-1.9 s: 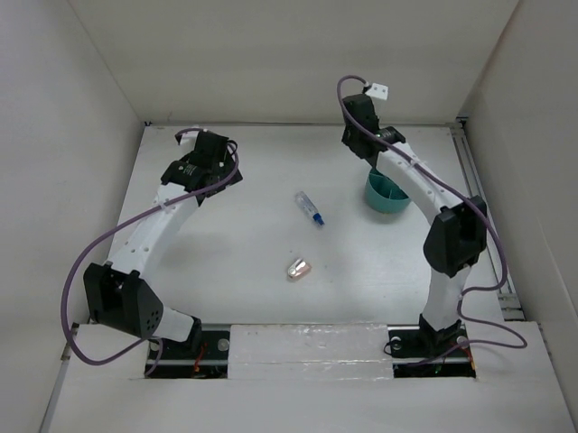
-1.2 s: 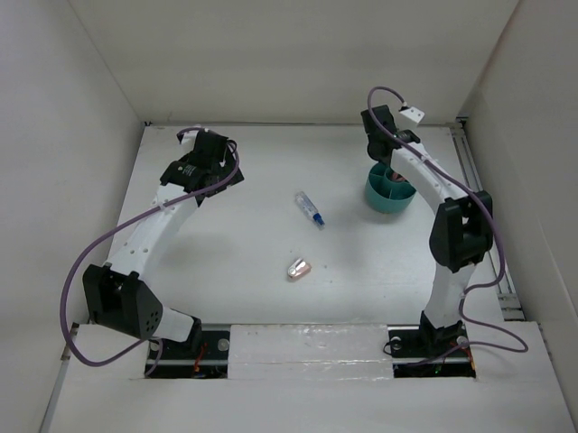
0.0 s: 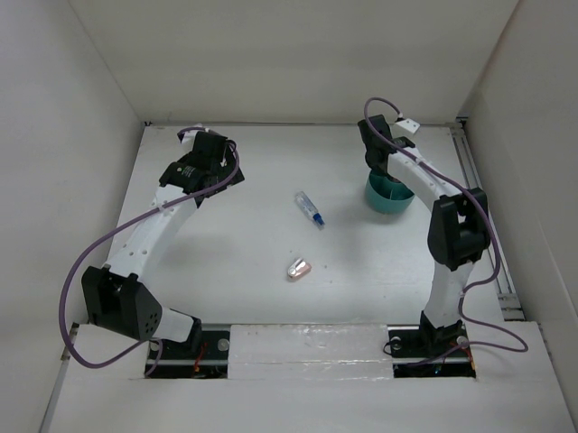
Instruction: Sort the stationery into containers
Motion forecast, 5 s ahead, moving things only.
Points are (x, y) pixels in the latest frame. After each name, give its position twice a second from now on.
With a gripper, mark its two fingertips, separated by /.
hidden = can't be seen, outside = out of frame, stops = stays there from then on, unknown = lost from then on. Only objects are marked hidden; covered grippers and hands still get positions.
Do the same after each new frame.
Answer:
robot's left gripper: (201, 191)/(233, 177) (202, 190)/(234, 176) (202, 190)/(235, 176) (200, 191)/(233, 177) (224, 200)/(256, 191) (274, 252)/(305, 257) (280, 259)/(309, 267) (287, 263)/(315, 273) (289, 264)/(313, 272) (294, 263)/(311, 269) (290, 267)/(311, 275)
robot's right gripper: (384, 165)/(388, 168) (381, 163)/(390, 168) (369, 157)/(381, 162) (325, 178)/(347, 178) (332, 210)/(357, 209) (349, 205)/(381, 202) (343, 215)/(373, 206) (339, 218)/(368, 208) stops

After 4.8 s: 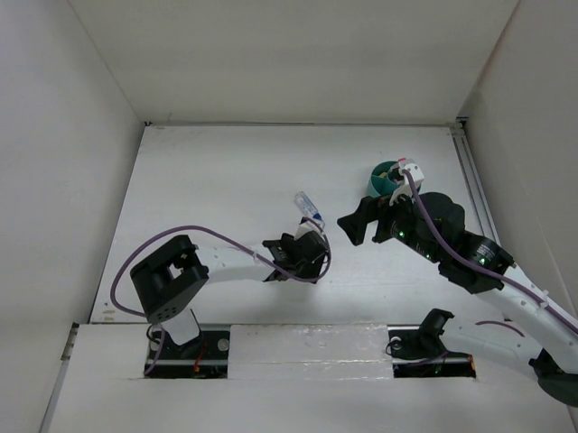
small pink and white stapler: hidden hidden hidden hidden hidden hidden (305, 224) (306, 217) (307, 217) hidden (314, 209)
robot's left gripper: (291, 264)/(312, 272) (288, 268)/(309, 276) (290, 269)/(307, 275) (293, 270)/(303, 273) (296, 267)/(305, 270) (302, 247)/(311, 250) (298, 228)/(308, 230) (297, 221)/(307, 224) (299, 223)/(309, 226) (298, 223)/(308, 226) (279, 217)/(314, 225)
robot's right gripper: (339, 218)/(368, 208) (339, 218)/(368, 208) (339, 218)/(368, 208) (339, 218)/(368, 208) (340, 216)/(370, 207) (356, 194)/(381, 196) (333, 208)/(346, 199) (317, 208)/(329, 205) (297, 209)/(305, 208) (295, 211)/(299, 211) (310, 194)/(315, 194)

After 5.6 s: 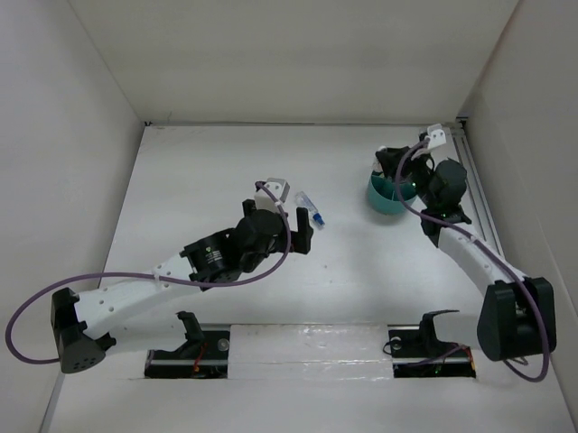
small pink and white stapler: (379, 161) (384, 173) (381, 176) (380, 180) (380, 183) (380, 183) hidden hidden hidden hidden hidden
robot's left gripper: (277, 222)/(312, 229) (281, 225)/(316, 233) (285, 227)/(319, 235) (285, 227)/(319, 236) (286, 229)/(321, 239) (285, 228)/(319, 238) (283, 228)/(318, 237) (261, 210)/(294, 204) (292, 202)/(322, 194) (282, 196)/(313, 192) (288, 203)/(317, 195)
robot's right gripper: (377, 151)/(384, 149) (382, 165)/(388, 162) (378, 162)/(384, 159) (377, 167)/(384, 165) (376, 171)/(383, 169) (374, 172)/(383, 169) (360, 173)/(383, 164) (343, 151)/(375, 143) (363, 162)/(397, 161) (361, 165)/(395, 163) (358, 168)/(390, 165)

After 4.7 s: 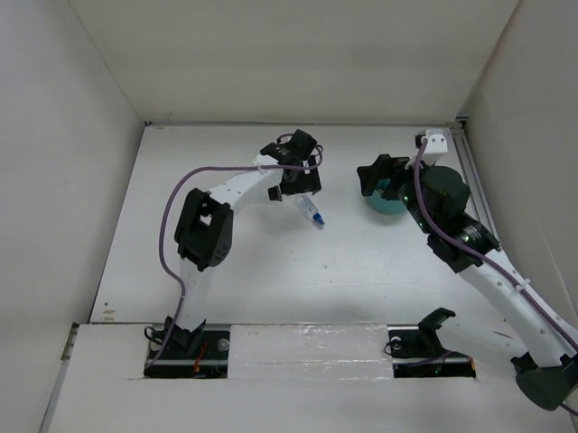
clear glue bottle with blue cap: (309, 208) (309, 208) (307, 210) (305, 211) (311, 210) (316, 197) (313, 181) (308, 176) (304, 179) (301, 180) (302, 185)
robot's left gripper: (283, 199)/(314, 193) (292, 200)/(320, 190) (296, 208)/(311, 202) (301, 208)/(308, 206) (307, 203)/(314, 200) (313, 190)/(317, 184) (315, 168)/(317, 159) (312, 171)/(313, 163) (309, 176)/(309, 167) (304, 175)/(304, 166) (307, 183)/(308, 174)
robot's right gripper: (360, 166)/(393, 164) (357, 170)/(389, 167) (360, 171)/(392, 167) (362, 171)/(394, 167) (357, 176)/(388, 172) (335, 201)/(359, 180) (318, 210)/(341, 185) (309, 210)/(333, 185) (295, 225)/(316, 200) (300, 215)/(324, 190) (287, 201)/(311, 176)

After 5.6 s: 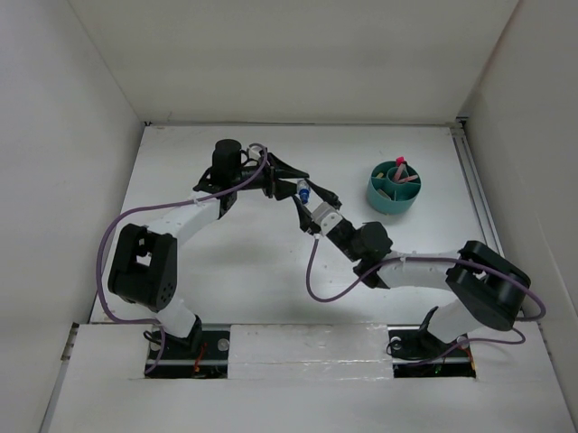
clear glue bottle with blue cap: (303, 190) (303, 190) (306, 187) (345, 167) (416, 135) (419, 181) (417, 190) (413, 190) (409, 191) stops
robot's left gripper: (308, 185)/(309, 176) (308, 184)/(309, 176) (307, 191)/(309, 172) (293, 190)/(302, 161) (268, 199)/(290, 181) (234, 193)/(264, 183) (234, 210)/(263, 200) stops
robot's right gripper: (290, 193)/(303, 179) (293, 189)/(302, 179) (296, 186)/(306, 177) (320, 165)/(333, 158) (415, 125)/(429, 128) (423, 165)/(434, 169) (420, 174)/(431, 179) (413, 174)/(424, 178) (411, 172)/(421, 176) stops

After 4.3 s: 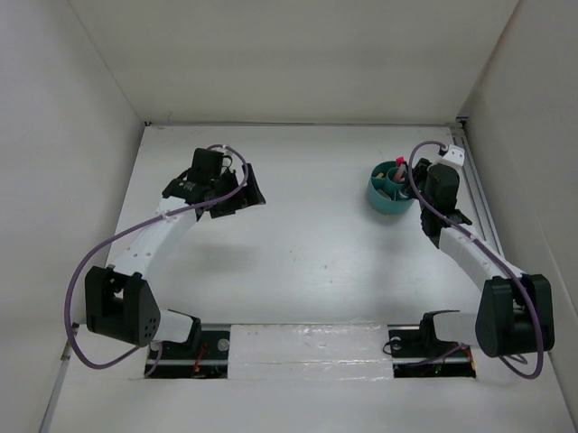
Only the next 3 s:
robot's left gripper: (235, 210)/(264, 201) (236, 210)/(265, 201) (236, 210)/(265, 201) (236, 210)/(265, 201) (210, 195)/(242, 182) (164, 191)/(195, 168) (140, 211)/(167, 183)
robot's right gripper: (409, 174)/(419, 178) (409, 174)/(419, 178) (406, 174)/(420, 179) (401, 168)/(427, 177) (410, 155)/(441, 164) (413, 173)/(445, 176) (414, 197)/(447, 196)

